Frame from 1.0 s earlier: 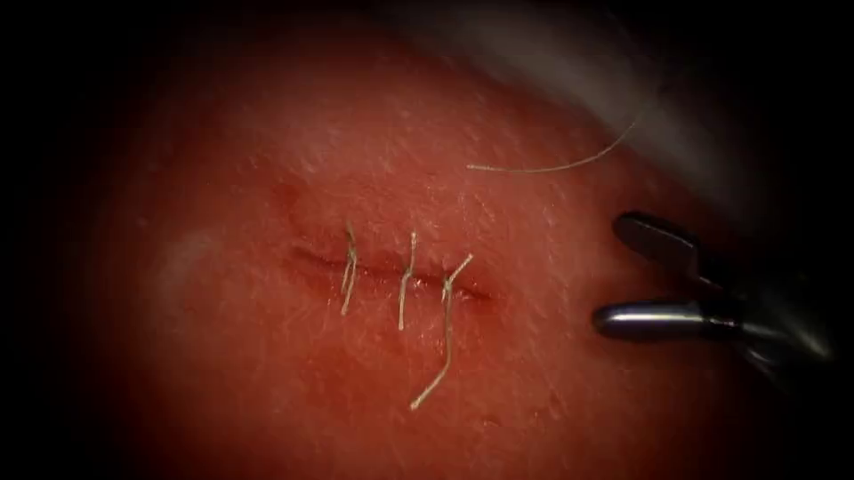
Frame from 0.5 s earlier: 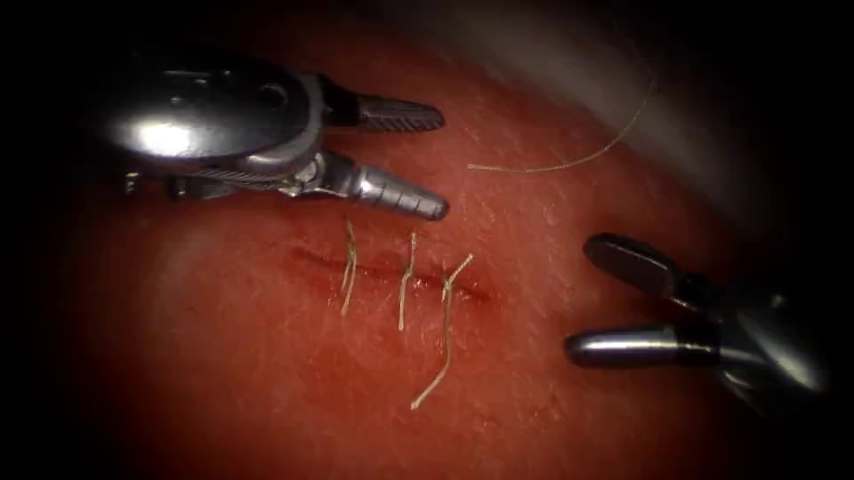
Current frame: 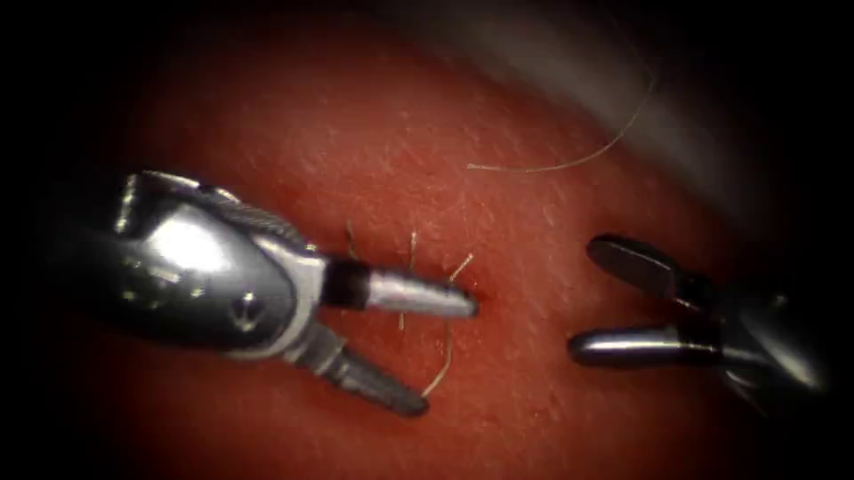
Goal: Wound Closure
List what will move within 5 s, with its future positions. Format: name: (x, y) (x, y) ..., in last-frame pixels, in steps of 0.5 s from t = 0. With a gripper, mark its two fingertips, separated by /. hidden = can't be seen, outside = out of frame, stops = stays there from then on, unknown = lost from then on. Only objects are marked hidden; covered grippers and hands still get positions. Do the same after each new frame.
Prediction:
beige suture thread piece: (442, 361) (442, 361) (442, 361) (443, 363) (444, 365) (444, 365) (444, 365) (444, 369) (436, 347) (429, 333) (423, 322)
left gripper: (476, 307)/(427, 408) (469, 326)/(421, 407) (461, 344)/(415, 406) (455, 353)/(423, 393) (452, 356)/(441, 373) (460, 362)/(442, 387) (472, 369)/(439, 409) (458, 403)/(447, 417) (443, 356)/(435, 369) (433, 337)/(426, 349) (426, 322)/(419, 333)
right gripper: (588, 247)/(568, 348) (583, 248)/(563, 349) (577, 249)/(557, 350) (572, 254)/(552, 355) (566, 261)/(548, 361) (564, 263)/(547, 363) (563, 263)/(546, 363) (559, 264)/(542, 365) (527, 279)/(519, 385) (444, 265)/(432, 373) (376, 254)/(359, 361)

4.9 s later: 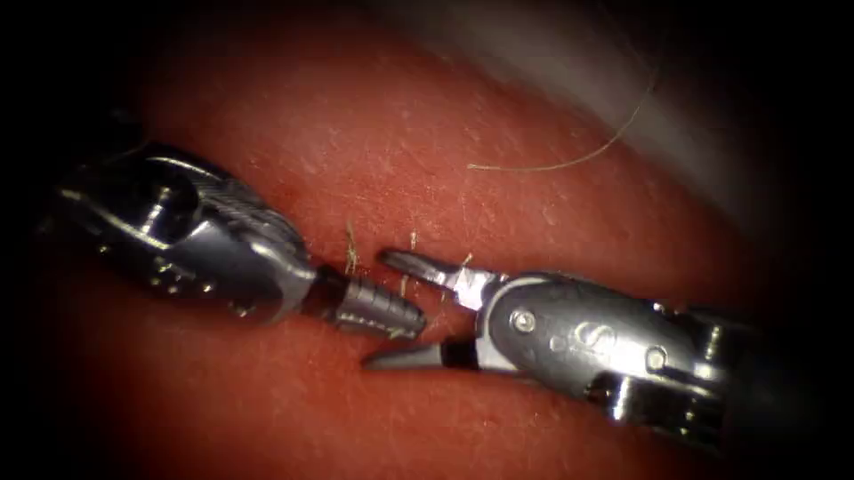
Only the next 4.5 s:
beige suture thread piece: (423, 321) (425, 323) (427, 325) (410, 327) (295, 291) (165, 233) (187, 223) (203, 211) hidden (203, 211)
left gripper: (426, 321)/(419, 332) (428, 324)/(421, 335) (431, 327)/(424, 338) (410, 326)/(404, 338) (296, 284)/(290, 296) (173, 201)/(168, 243) outside outside (287, 190)/(284, 302) (282, 159)/(282, 260)
right gripper: (378, 255)/(362, 363) (368, 249)/(351, 354) (358, 244)/(340, 344) (358, 243)/(342, 341) (420, 241)/(404, 351) (506, 233)/(486, 354) (522, 223)/(501, 342) (557, 209)/(537, 329) (597, 198)/(579, 322) (600, 199)/(584, 325)

